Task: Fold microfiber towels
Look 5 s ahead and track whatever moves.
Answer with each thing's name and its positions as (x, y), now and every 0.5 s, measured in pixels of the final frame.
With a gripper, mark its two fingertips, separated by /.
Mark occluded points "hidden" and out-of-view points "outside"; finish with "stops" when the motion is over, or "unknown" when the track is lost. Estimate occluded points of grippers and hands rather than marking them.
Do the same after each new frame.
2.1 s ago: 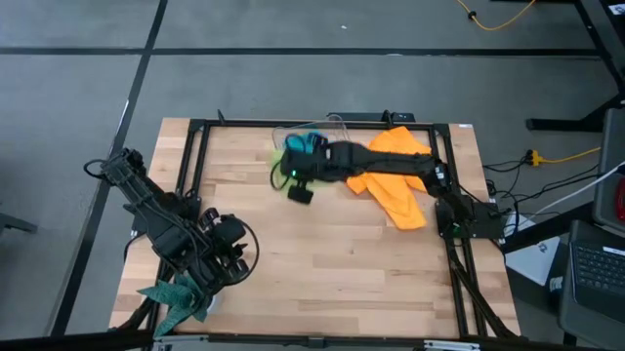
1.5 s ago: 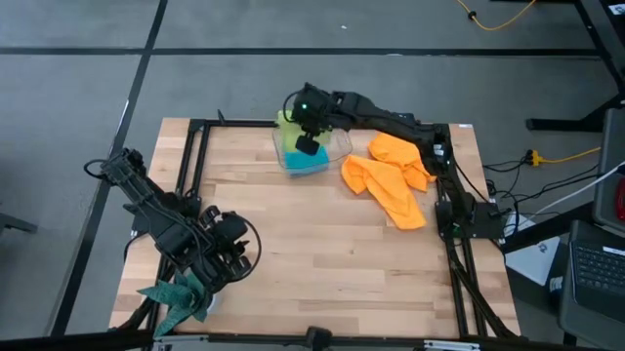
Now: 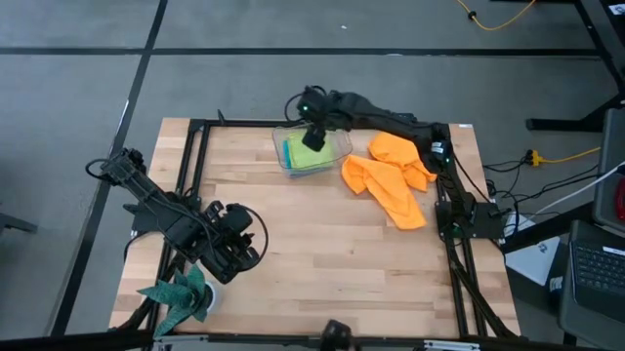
green microfiber towel: (311, 150) (311, 150) (310, 150) (302, 144) (291, 139) (284, 139) stops
clear plastic container: (311, 149) (311, 149) (311, 149) (302, 144) (290, 138) (282, 137) stops
blue microfiber towel: (306, 154) (306, 154) (306, 154) (297, 149) (286, 143) (279, 142) stops
orange microfiber towel: (386, 189) (386, 189) (386, 189) (386, 189) (386, 189) (386, 189) (386, 189) (386, 189) (385, 188) (366, 203) (344, 221)
robot's left gripper: (248, 228)/(254, 235) (249, 228)/(254, 235) (250, 226)/(255, 233) (253, 220)/(258, 227) (253, 220)/(259, 227) (253, 221)/(259, 227) (253, 221)/(259, 227) (253, 220)/(259, 227) (253, 220)/(259, 227) (253, 220)/(259, 227) (261, 232)/(265, 239)
robot's right gripper: (314, 128)/(321, 116) (347, 168)/(352, 156) (359, 185)/(367, 177) (304, 175)/(314, 172) (290, 159)/(300, 159) (292, 177)/(302, 176) (341, 169)/(352, 162) (349, 192)/(358, 183) (351, 191)/(360, 183) (345, 197)/(345, 196) (311, 233)/(311, 233)

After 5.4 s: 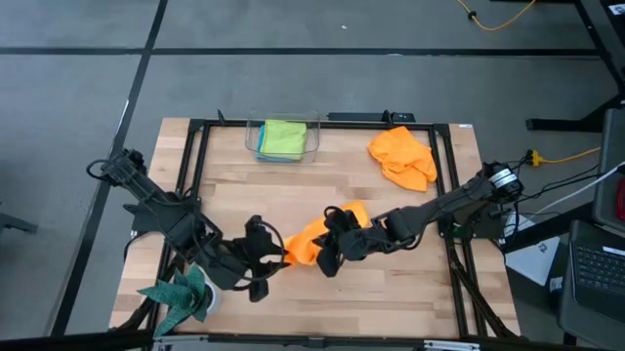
orange microfiber towel: (325, 235) (327, 235) (327, 235) (327, 235) (327, 235) (327, 235) (321, 236) (300, 245) (285, 263) (291, 268) (299, 265)
robot's left gripper: (289, 254)/(290, 264) (305, 245)/(307, 254) (302, 239)/(304, 248) (283, 244)/(285, 252) (281, 256)/(283, 264) (284, 251)/(286, 258) (279, 256)/(280, 257) (256, 253)/(256, 253) (249, 262)/(249, 262) (239, 271)/(239, 271) (258, 226)/(258, 226)
robot's right gripper: (313, 241)/(313, 241) (314, 245)/(314, 245) (316, 252)/(316, 252) (316, 253)/(316, 253) (317, 254)/(317, 254) (317, 254)/(317, 254) (317, 254)/(317, 254) (319, 254)/(319, 254) (338, 245)/(338, 245) (343, 249)/(343, 249) (335, 207)/(335, 207)

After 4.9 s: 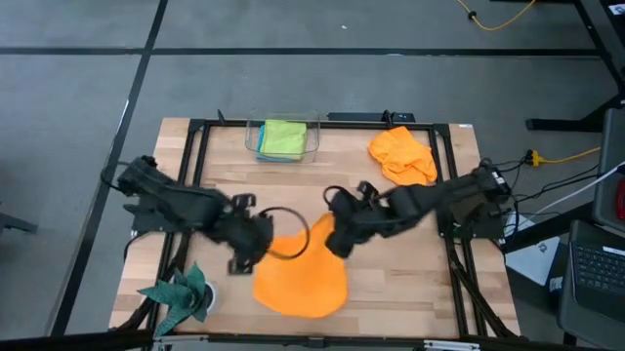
orange microfiber towel: (300, 270) (297, 244) (296, 240) (295, 252) (295, 257) (295, 257) (295, 257) (295, 257) (295, 257) (295, 256) (295, 251)
robot's left gripper: (257, 240)/(257, 240) (268, 197)/(268, 197) (263, 206)/(263, 206) (263, 250)/(263, 250) (261, 274)/(261, 276) (259, 272)/(259, 277) (257, 273)/(256, 278) (256, 277)/(255, 285) (255, 276)/(254, 283) (246, 275)/(246, 275) (252, 214)/(252, 214)
robot's right gripper: (334, 217)/(334, 217) (336, 185)/(336, 185) (334, 197)/(334, 197) (329, 245)/(329, 245) (335, 263)/(335, 263) (335, 263)/(335, 263) (335, 263)/(335, 263) (335, 263)/(335, 263) (335, 263)/(335, 263) (337, 259)/(337, 259) (336, 203)/(336, 203)

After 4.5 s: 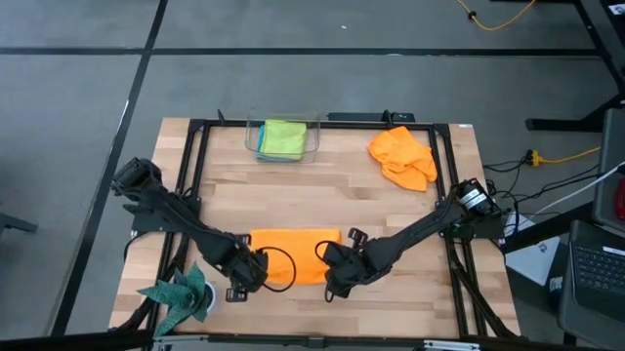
orange microfiber towel: (295, 256) (295, 251) (296, 246) (296, 245) (296, 249) (296, 252) (296, 254) (296, 254) (297, 254) (297, 251) (299, 243)
robot's left gripper: (246, 275)/(246, 275) (252, 214)/(252, 214) (251, 195)/(251, 195) (254, 226)/(254, 226) (255, 251)/(255, 251) (251, 264)/(251, 264) (254, 274)/(254, 275) (251, 271)/(253, 280) (252, 275)/(254, 284) (259, 267)/(261, 276) (263, 264)/(267, 273)
robot's right gripper: (337, 259)/(337, 259) (336, 203)/(336, 203) (332, 185)/(332, 185) (331, 211)/(331, 211) (334, 239)/(334, 239) (338, 256)/(339, 256) (339, 267)/(339, 265) (342, 290)/(346, 280) (345, 307)/(349, 294) (316, 279)/(319, 265) (312, 241)/(319, 226)

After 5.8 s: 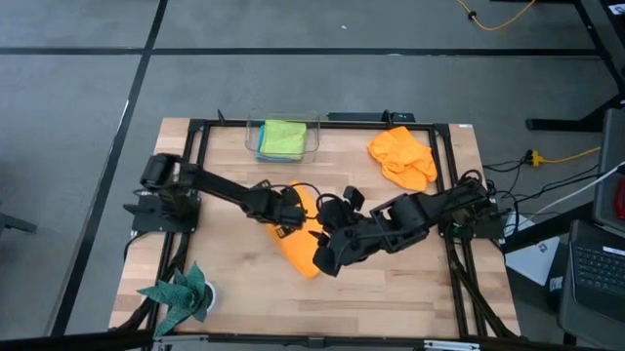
orange microfiber towel: (301, 230) (298, 234) (294, 238) (287, 245) stops
robot's left gripper: (277, 203)/(281, 211) (310, 247)/(313, 256) (286, 279)/(287, 286) (278, 282)/(279, 290) (265, 294)/(267, 307) (270, 292)/(269, 309) (274, 293)/(274, 309) (274, 290)/(274, 306) (271, 287)/(269, 303) stops
robot's right gripper: (310, 233)/(318, 217) (303, 234)/(310, 218) (301, 241)/(308, 224) (308, 245)/(314, 228) (327, 282)/(332, 266) (313, 296)/(314, 281) (306, 298)/(306, 283) (308, 301)/(308, 282) (302, 297)/(301, 278) (313, 297)/(311, 278) (314, 298)/(313, 280)

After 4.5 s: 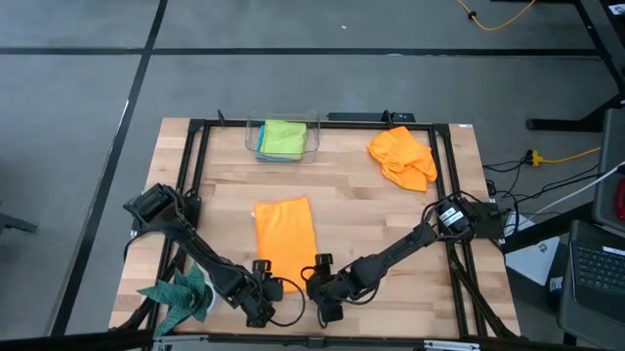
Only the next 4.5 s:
orange microfiber towel: (286, 245) (286, 245) (286, 247) (288, 251) (288, 255) (285, 258) stops
robot's left gripper: (273, 288)/(272, 303) (272, 284)/(271, 299) (272, 284)/(271, 296) (272, 289)/(272, 289) (266, 300)/(266, 300) (261, 284)/(261, 284) (261, 254)/(261, 254) (262, 244)/(262, 248) (254, 238)/(256, 246) (243, 243)/(245, 252)
robot's right gripper: (313, 297)/(311, 278) (314, 298)/(313, 280) (315, 295)/(314, 278) (315, 290)/(315, 286) (313, 297)/(313, 296) (306, 281)/(306, 281) (303, 247)/(303, 246) (302, 241)/(304, 235) (306, 237)/(310, 226) (302, 260)/(305, 249)

